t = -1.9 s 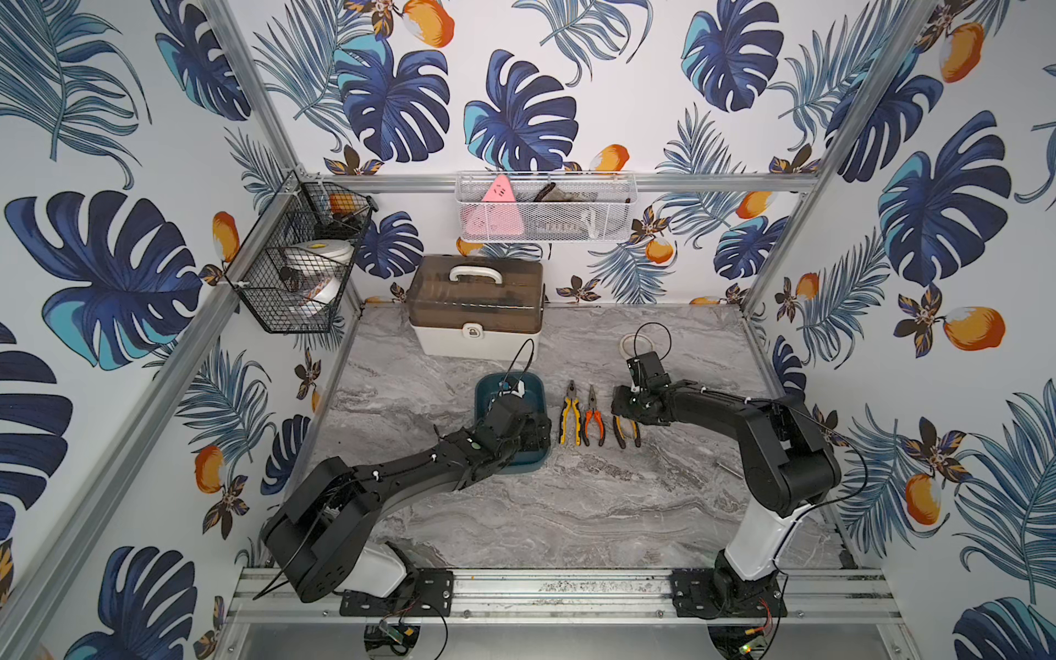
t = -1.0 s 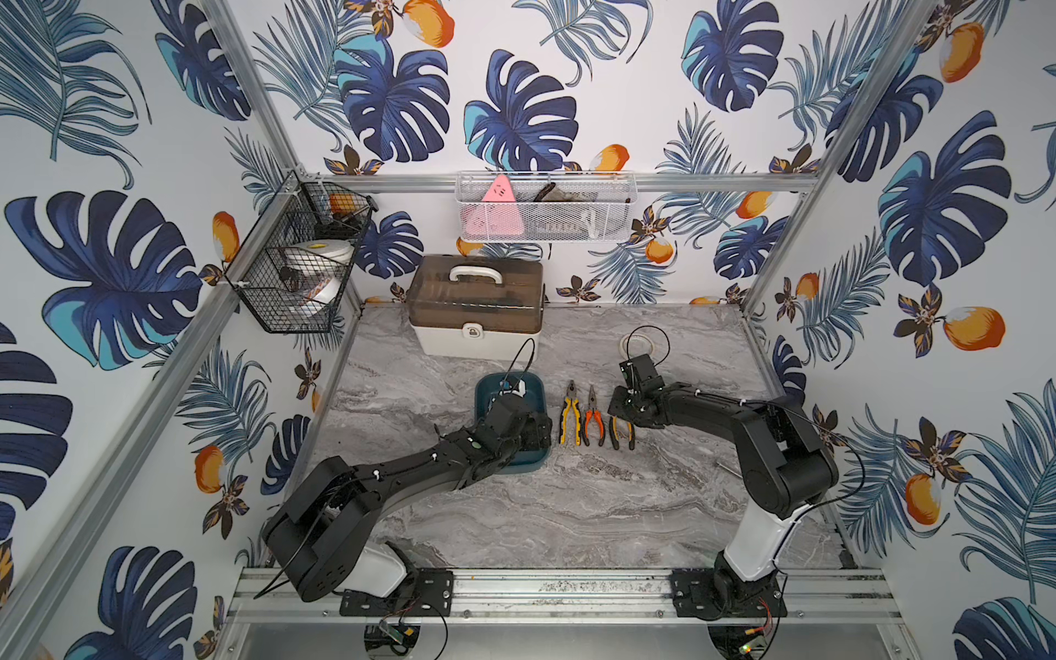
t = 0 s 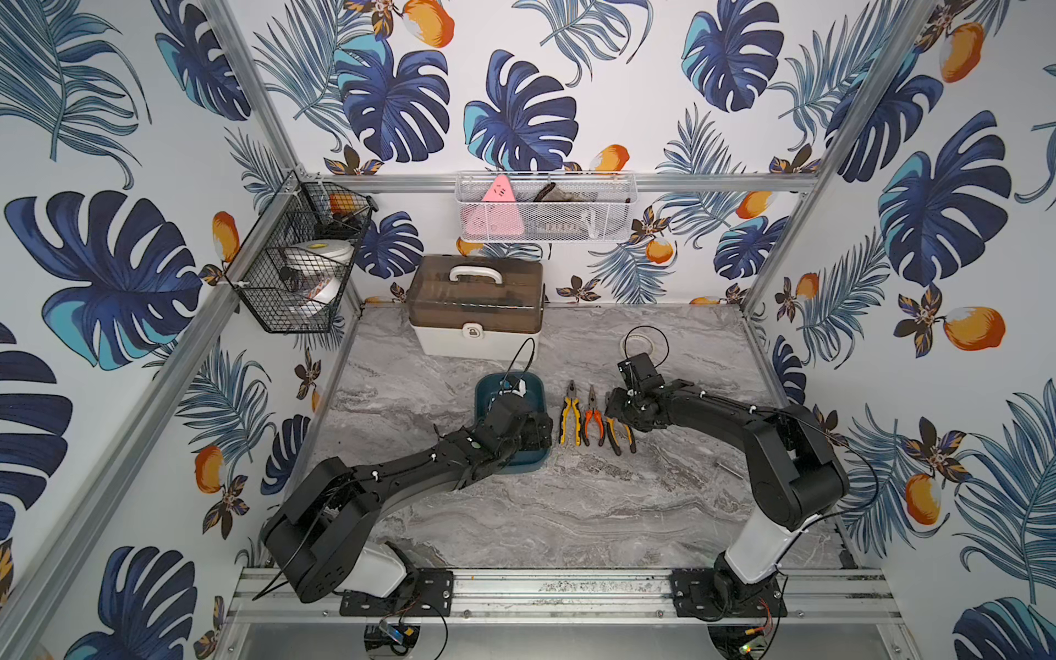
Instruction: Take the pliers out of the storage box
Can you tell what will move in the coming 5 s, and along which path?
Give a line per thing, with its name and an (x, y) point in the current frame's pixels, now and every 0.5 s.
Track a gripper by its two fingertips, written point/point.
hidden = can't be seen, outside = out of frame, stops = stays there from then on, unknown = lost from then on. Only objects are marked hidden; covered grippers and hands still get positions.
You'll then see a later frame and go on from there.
robot's left gripper: (521, 424)/(551, 422) (519, 422)/(550, 421) (517, 425)/(548, 423) (504, 425)/(531, 421) (507, 427)/(524, 424) (514, 426)/(521, 424) (513, 429)/(519, 428) (514, 422)/(520, 422) (525, 425)/(531, 426) stops
robot's right gripper: (608, 408)/(629, 416) (612, 420)/(635, 425) (611, 417)/(639, 420) (623, 411)/(652, 415) (627, 412)/(656, 417) (624, 413)/(652, 418) (622, 413)/(650, 419) (620, 413)/(648, 418) (611, 408)/(638, 412) (550, 402)/(571, 407) (533, 408)/(547, 411)

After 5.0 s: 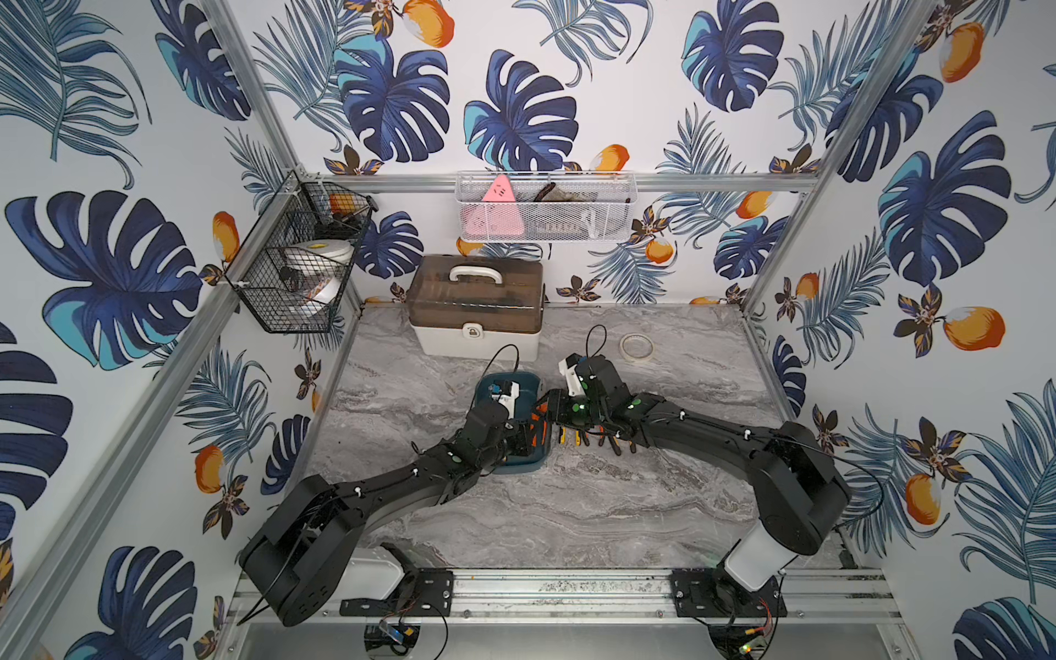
orange long-nose pliers: (540, 417) (538, 419) (543, 419) (629, 420) (649, 423) (650, 423) (650, 423) (649, 424) (644, 424) stops
robot's right gripper: (533, 408)/(547, 411) (529, 414)/(535, 415) (535, 410)/(542, 411) (625, 406)/(633, 405) (645, 414)/(652, 417) (641, 415)/(654, 420) (644, 413)/(666, 420) (640, 411)/(658, 417) (632, 410)/(649, 415) (629, 411)/(646, 418) (637, 410)/(655, 417)

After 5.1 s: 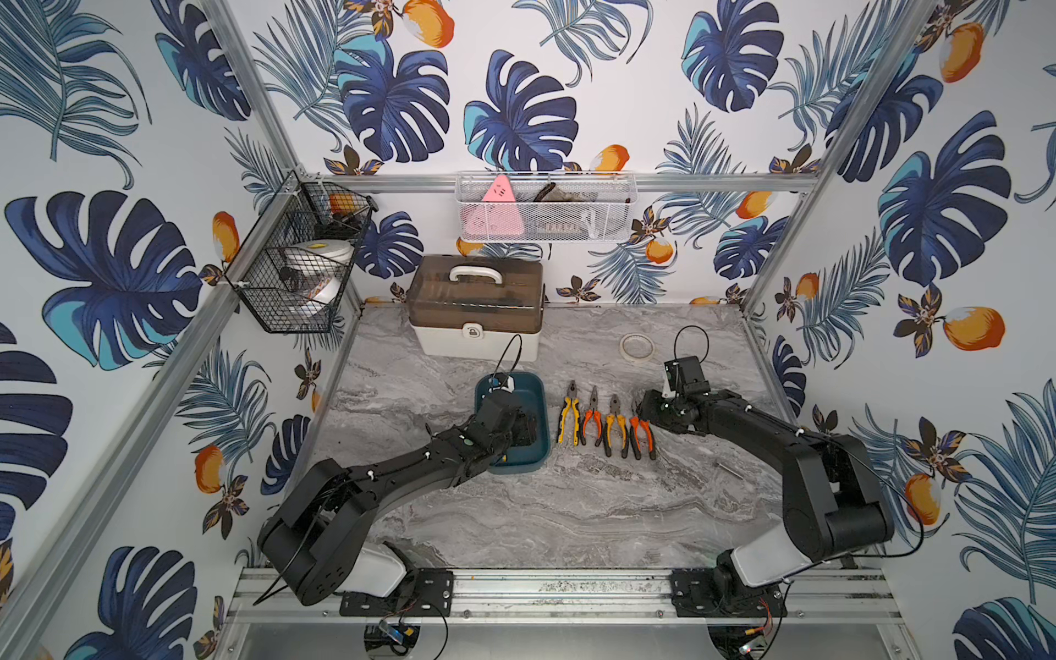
yellow long-nose pliers: (500, 427) (500, 427) (500, 427) (500, 427) (501, 422) (508, 411) (518, 408) stops
robot's left gripper: (514, 420)/(536, 417) (501, 418)/(523, 415) (495, 430)/(516, 427) (501, 440)/(507, 439) (501, 427)/(506, 427) (514, 430)/(518, 430) (522, 428)/(526, 429) stops
robot's right gripper: (637, 410)/(656, 417) (626, 415)/(644, 419) (625, 413)/(643, 418) (622, 413)/(639, 418) (624, 413)/(641, 418) (626, 410)/(642, 415) (620, 409)/(636, 413) (561, 409)/(575, 413) (532, 409)/(547, 412) (523, 410)/(536, 413) (516, 409)/(528, 412)

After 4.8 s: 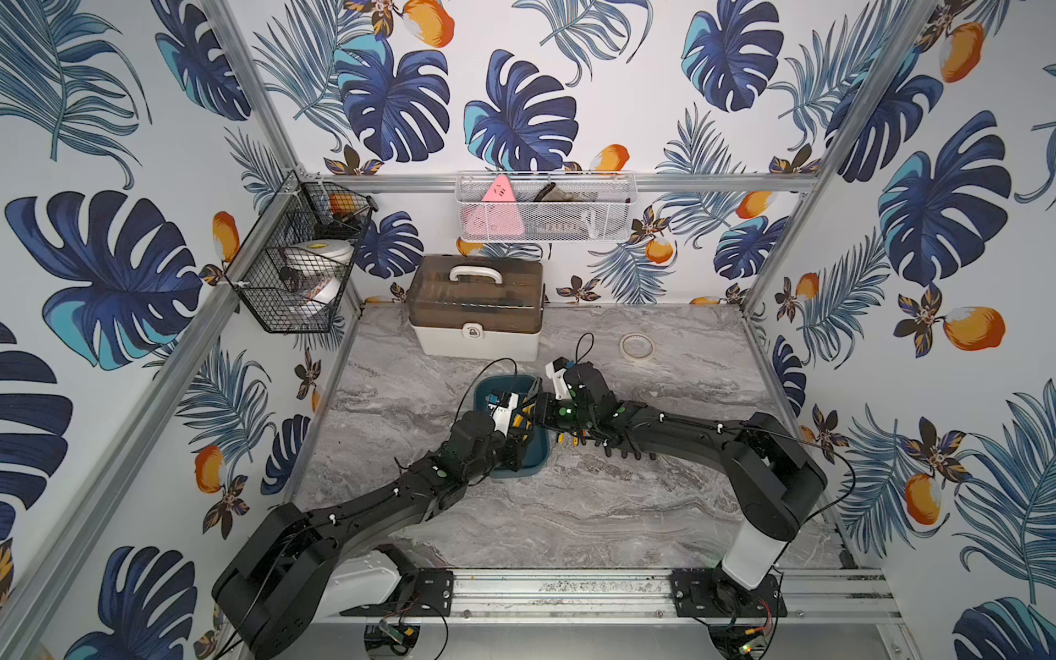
yellow long-nose pliers: (523, 411) (523, 412) (523, 414) (561, 407) (659, 414) (677, 422) (672, 426) stops
robot's left gripper: (528, 432)/(532, 433) (528, 432)/(532, 433) (522, 427)/(534, 430) (496, 416)/(532, 423) stops
robot's right gripper: (518, 409)/(531, 412) (519, 410)/(525, 411) (518, 410)/(522, 411) (536, 405)/(541, 406) (677, 396)/(684, 399) (673, 414)/(679, 416) (666, 416)/(672, 418) (661, 416)/(671, 420) (665, 416)/(682, 423) (662, 418)/(682, 425) (657, 412)/(674, 417)

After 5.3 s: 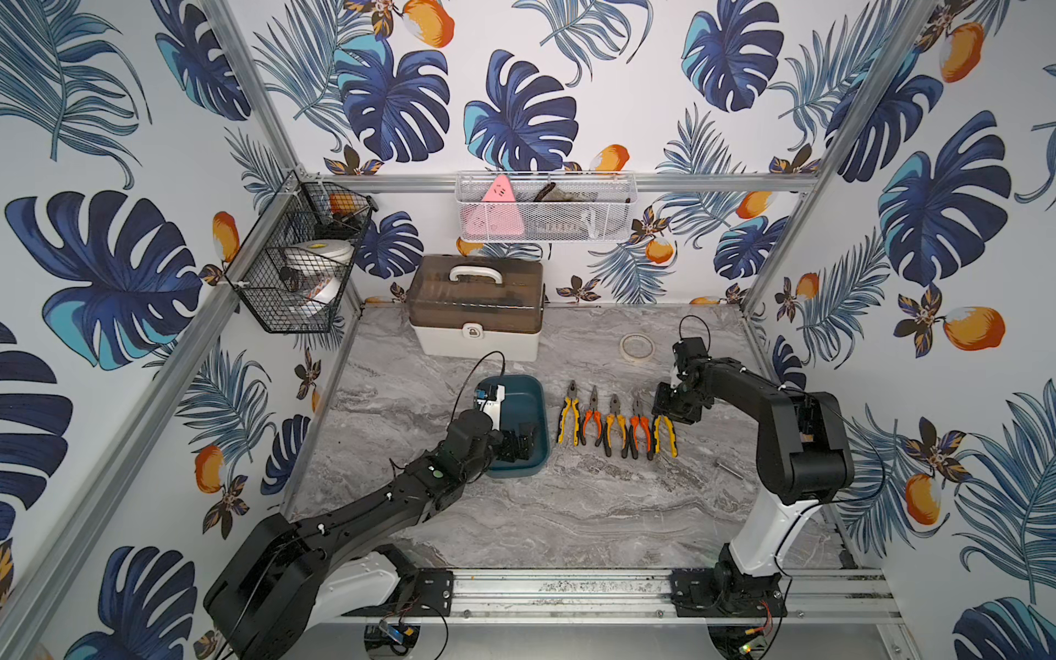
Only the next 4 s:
robot's left gripper: (501, 420)/(538, 425) (501, 420)/(537, 425) (500, 419)/(536, 424) (499, 419)/(535, 423) (491, 419)/(528, 423) (434, 401)/(479, 402) (397, 411)/(439, 407) (409, 408)/(448, 406) (418, 397)/(457, 398)
robot's right gripper: (653, 412)/(670, 417) (648, 403)/(671, 408) (638, 375)/(678, 377) (644, 399)/(685, 391) (653, 415)/(693, 412) (654, 394)/(693, 392) stops

